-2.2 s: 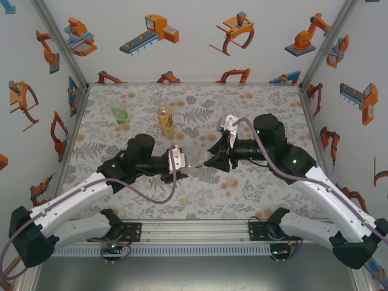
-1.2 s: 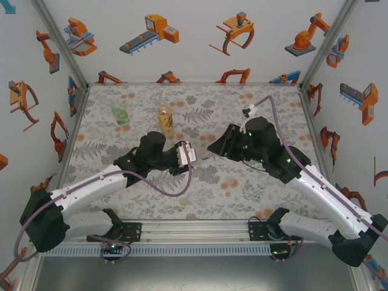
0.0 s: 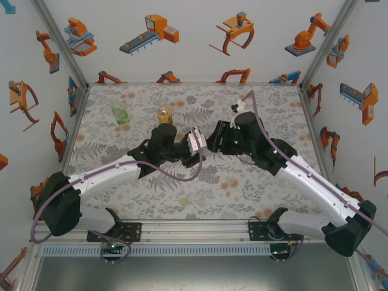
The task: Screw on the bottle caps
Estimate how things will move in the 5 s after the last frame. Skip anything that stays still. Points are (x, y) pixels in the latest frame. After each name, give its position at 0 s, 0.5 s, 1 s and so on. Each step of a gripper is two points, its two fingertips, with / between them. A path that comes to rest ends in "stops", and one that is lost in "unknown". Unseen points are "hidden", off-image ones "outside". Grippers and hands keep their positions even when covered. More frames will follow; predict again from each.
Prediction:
clear bottle with green label: (203, 152) (213, 141) (224, 131) (233, 122) (235, 118) (237, 113) (239, 110) hidden hidden hidden hidden
robot's left gripper: (208, 143)/(211, 155) (209, 137)/(214, 155) (200, 135)/(207, 154) (175, 130)/(188, 146) (157, 134)/(173, 149) (157, 135)/(172, 150) (153, 134)/(170, 149) (129, 123)/(150, 132) (109, 122)/(130, 125) (109, 125)/(130, 128) (109, 126)/(131, 130)
robot's right gripper: (208, 133)/(218, 135) (210, 133)/(220, 134) (224, 122)/(236, 122) (230, 100)/(241, 99) (234, 94)/(244, 93) (234, 96)/(244, 94) (234, 96)/(245, 95) (237, 86)/(250, 84) (211, 110)/(223, 107) (177, 109)/(187, 104) (158, 113)/(170, 105)

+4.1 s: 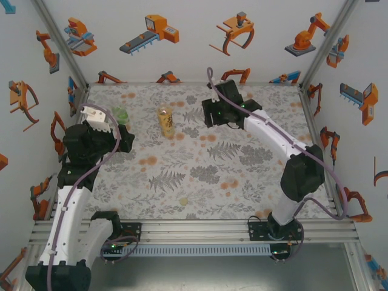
yellow-labelled bottle: (166, 121) (166, 121) (166, 121) (166, 120) (167, 120) (173, 123) (180, 128) (184, 132) (188, 133) (189, 129) (188, 124)
robot's left gripper: (109, 123)/(130, 126) (109, 125)/(131, 129) (109, 126)/(131, 130) (109, 126)/(131, 131) (110, 127)/(132, 131) (127, 126)/(145, 134) (159, 125)/(168, 141) (183, 127)/(189, 145) (193, 131)/(196, 144) (194, 130)/(197, 141) (187, 125)/(193, 135)
robot's right gripper: (204, 112)/(216, 109) (171, 109)/(181, 103) (157, 112)/(169, 104) (155, 109)/(166, 101) (155, 105)/(163, 99) (162, 108)/(171, 101) (168, 114)/(177, 105) (174, 117)/(182, 109) (183, 116)/(192, 111) (187, 116)/(198, 111) (202, 122)/(217, 116)

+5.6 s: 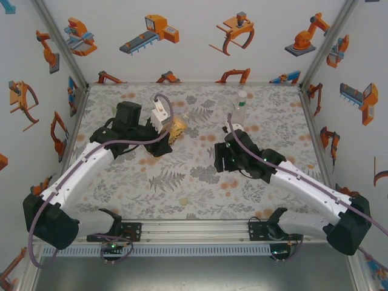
yellow-labelled bottle: (174, 131) (169, 137) (157, 131) (145, 124) (135, 119) (136, 119) (137, 120) (137, 120) (140, 122) (144, 125) (165, 138)
robot's left gripper: (169, 132)/(176, 141) (167, 134)/(174, 143) (163, 132)/(170, 141) (144, 123)/(153, 129) (132, 118)/(142, 123) (133, 118)/(143, 123) (134, 118)/(144, 123) (135, 119)/(144, 124) (135, 119)/(144, 123) (144, 122)/(152, 129) (164, 137)/(168, 148)
robot's right gripper: (215, 154)/(227, 152) (222, 168)/(234, 167) (208, 177)/(220, 175) (179, 190)/(189, 185) (174, 195)/(182, 189) (172, 195)/(180, 189) (172, 195)/(180, 190) (174, 195)/(180, 191) (174, 194)/(181, 190) (182, 170)/(188, 167) (209, 140)/(214, 138)

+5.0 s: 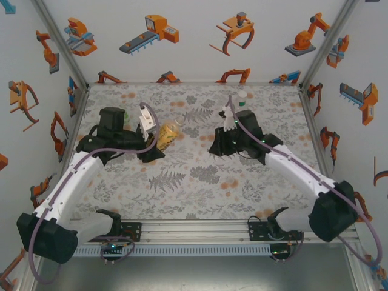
yellow-labelled bottle: (165, 138) (179, 161) (179, 164) (179, 166) (179, 169) (178, 169) (176, 169) (175, 167) (174, 162) (174, 160) (176, 159)
pale yellow bottle cap: hidden (214, 147) (210, 152) (206, 157) (203, 161) (202, 162) (201, 162) (198, 160) (196, 154) (196, 151) (198, 151)
robot's left gripper: (164, 137)/(168, 147) (179, 158)/(179, 171) (181, 164)/(180, 176) (181, 165)/(180, 178) (181, 167)/(180, 180) (181, 167)/(179, 180) (180, 168)/(179, 181) (176, 165)/(176, 178) (174, 157)/(176, 171) (173, 155)/(175, 168) (176, 155)/(178, 168)
robot's right gripper: (209, 141)/(214, 139) (210, 144)/(211, 136) (206, 157)/(205, 147) (203, 163)/(200, 154) (200, 165)/(198, 156) (200, 166)/(197, 157) (199, 167)/(196, 157) (194, 158)/(194, 150) (196, 139)/(199, 139) (199, 137)/(202, 141) (196, 132)/(203, 138)

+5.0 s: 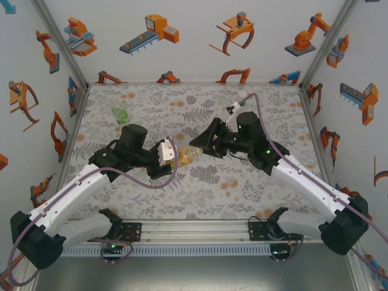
robot's left gripper: (176, 155)/(178, 168) (178, 158)/(179, 171) (180, 161)/(180, 174) (180, 161)/(180, 175) (180, 161)/(180, 175) (177, 158)/(178, 171) (172, 155)/(175, 167) (172, 155)/(175, 168) (176, 154)/(178, 168) (178, 156)/(179, 170) (180, 162)/(180, 176)
robot's right gripper: (196, 133)/(202, 139) (198, 132)/(205, 125) (203, 159)/(200, 141) (201, 162)/(198, 148) (200, 160)/(198, 150) (196, 149)/(198, 143) (197, 138)/(200, 141) (197, 139)/(200, 143) (203, 130)/(208, 133) (208, 145)/(209, 134) (203, 161)/(200, 145)

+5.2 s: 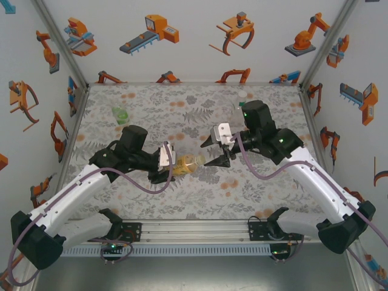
yellow-labelled bottle: (178, 165) (178, 166) (177, 166) (175, 163) (173, 158) (175, 158) (177, 159) stops
pale yellow bottle cap: (201, 159) (200, 159) (200, 159) (197, 156) (193, 149) (196, 150) (198, 151) (199, 155) stops
robot's left gripper: (181, 163)/(180, 176) (181, 163)/(180, 176) (180, 164)/(180, 177) (176, 160)/(176, 174) (172, 155)/(174, 167) (172, 154)/(174, 167) (178, 156)/(179, 169) stops
robot's right gripper: (201, 162)/(198, 146) (200, 165)/(197, 152) (199, 164)/(196, 154) (194, 150)/(195, 144) (195, 135)/(198, 138) (195, 135)/(198, 140) (200, 127)/(205, 127) (206, 147)/(205, 133) (203, 156)/(199, 141) (199, 158)/(197, 147) (196, 154)/(195, 146)

